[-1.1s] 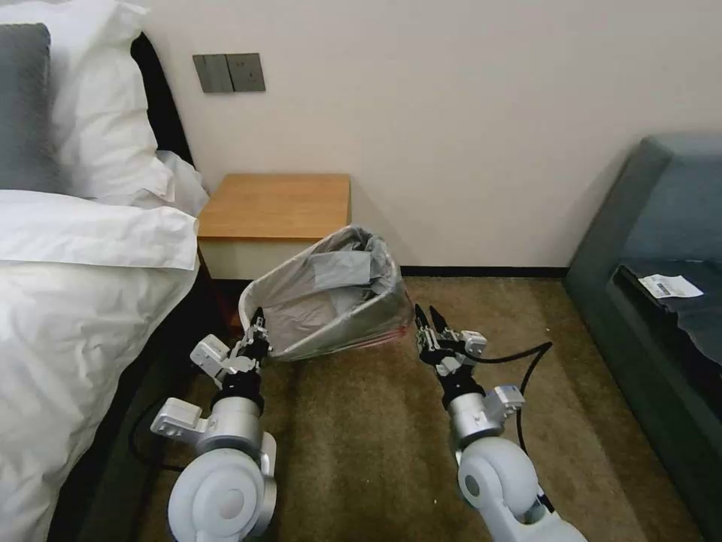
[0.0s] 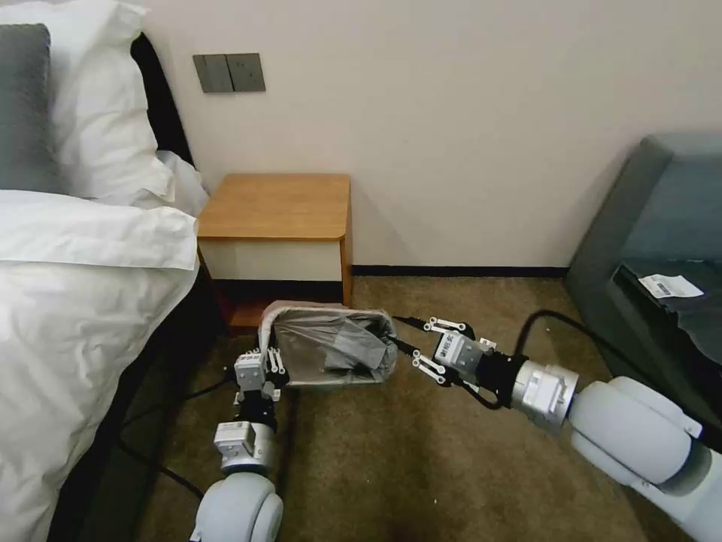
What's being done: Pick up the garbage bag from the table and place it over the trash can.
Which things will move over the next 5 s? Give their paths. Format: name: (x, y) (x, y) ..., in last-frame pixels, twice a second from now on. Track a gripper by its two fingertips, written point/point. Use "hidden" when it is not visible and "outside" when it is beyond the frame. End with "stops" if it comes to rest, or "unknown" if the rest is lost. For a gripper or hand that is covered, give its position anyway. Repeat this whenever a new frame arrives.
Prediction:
green trash can: (328, 347) (331, 347) (334, 347) (334, 346) (334, 343) (332, 346) (330, 348) (331, 353) (343, 372) (355, 404) (358, 408)
translucent garbage bag: (328, 343) (331, 344) (333, 344) (333, 342) (331, 339) (330, 342) (329, 345) (331, 351) (343, 371) (355, 404) (358, 408)
robot's left gripper: (267, 324)/(271, 324) (272, 324)/(277, 324) (274, 324)/(278, 323) (274, 322)/(279, 321) (276, 318)/(281, 318) (275, 319)/(279, 318) (271, 322)/(275, 321) (265, 329)/(269, 329) (286, 357)/(290, 356) (297, 382)/(301, 381) (301, 391)/(305, 391)
robot's right gripper: (398, 318)/(390, 336) (371, 343)/(371, 344) (337, 346)/(337, 346) (318, 338)/(318, 338) (316, 337)/(316, 337) (308, 336)/(308, 336) (307, 332)/(307, 333) (345, 338)/(345, 338) (427, 254)/(409, 267) (466, 265)/(418, 284) (441, 282)/(386, 303)

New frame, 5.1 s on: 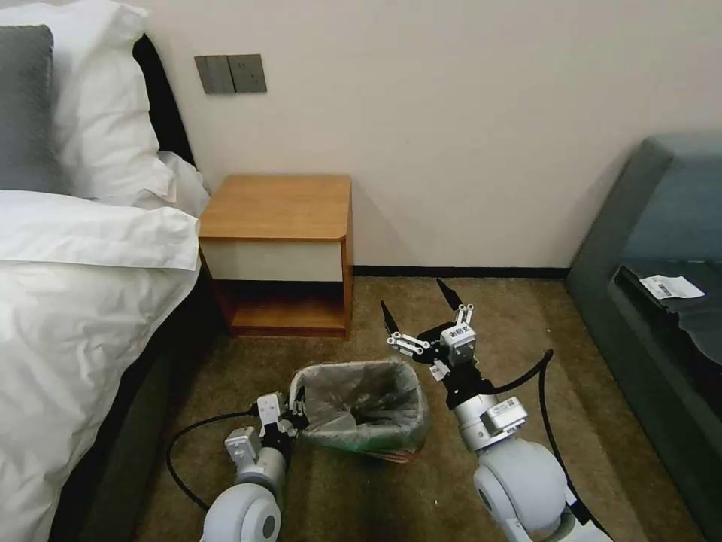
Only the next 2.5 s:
translucent garbage bag: (359, 409) (364, 411) (364, 405) (364, 398) stops
robot's left gripper: (301, 392)/(304, 391) (291, 392)/(314, 388) (273, 378)/(318, 373) (259, 350)/(305, 348) (259, 341)/(305, 339) (255, 342)/(301, 339)
robot's right gripper: (440, 283)/(385, 304) (434, 284)/(380, 305) (444, 300)/(391, 308) (443, 333)/(395, 339) (443, 315)/(392, 323) (470, 319)/(420, 325)

